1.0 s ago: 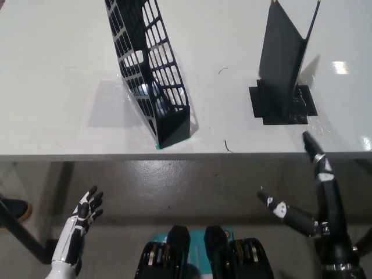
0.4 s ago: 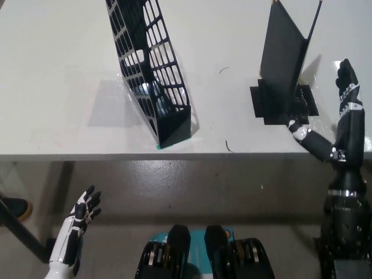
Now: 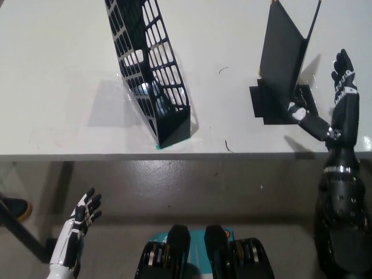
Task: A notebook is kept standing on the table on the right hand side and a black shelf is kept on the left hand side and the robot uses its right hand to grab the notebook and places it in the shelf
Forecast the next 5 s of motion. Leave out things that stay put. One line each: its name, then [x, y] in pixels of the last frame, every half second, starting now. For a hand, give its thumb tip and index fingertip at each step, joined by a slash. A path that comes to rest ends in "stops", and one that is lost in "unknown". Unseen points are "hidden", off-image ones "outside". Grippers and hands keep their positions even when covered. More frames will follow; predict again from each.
black notebook: [284, 56] [284, 56] [284, 55] [278, 50] [285, 32] [288, 44] [256, 26] [213, 0] [164, 0] [166, 0] [171, 0]
left robot hand: [81, 206]/[93, 188] [80, 212]/[92, 194] [79, 216]/[92, 198] [77, 216]/[90, 198] [77, 217]/[90, 199] [78, 218]/[91, 201] [78, 218]/[91, 201] [79, 217]/[92, 201] [81, 215]/[95, 198] [84, 216]/[97, 198] [86, 216]/[100, 199]
right robot hand: [282, 100]/[343, 49] [269, 82]/[323, 43] [266, 67]/[308, 48] [278, 40]/[307, 44] [282, 21]/[317, 23] [285, 37]/[323, 34] [251, 20]/[296, 19] [209, 0]/[252, 0] [161, 0]/[187, 0] [154, 0]/[182, 0] [158, 0]/[186, 0]

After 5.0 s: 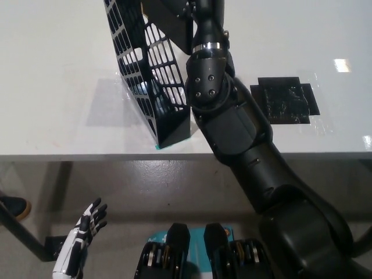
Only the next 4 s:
black notebook: [171, 0] [164, 15] [149, 36] [148, 60] stops
left robot hand: [86, 216]/[100, 199] [87, 215]/[101, 198] [90, 213]/[103, 196] [91, 211]/[104, 193] [91, 211]/[104, 194] [91, 212]/[104, 194] [91, 212]/[105, 194] [86, 204]/[100, 185] [83, 201]/[97, 183]
right robot hand: [158, 0]/[186, 0] [151, 0]/[176, 0] [140, 3]/[163, 0] [102, 18]/[151, 0] [131, 0]/[185, 0] [203, 0]/[278, 0] [271, 130]/[339, 65] [268, 220]/[309, 158] [258, 224]/[295, 169]

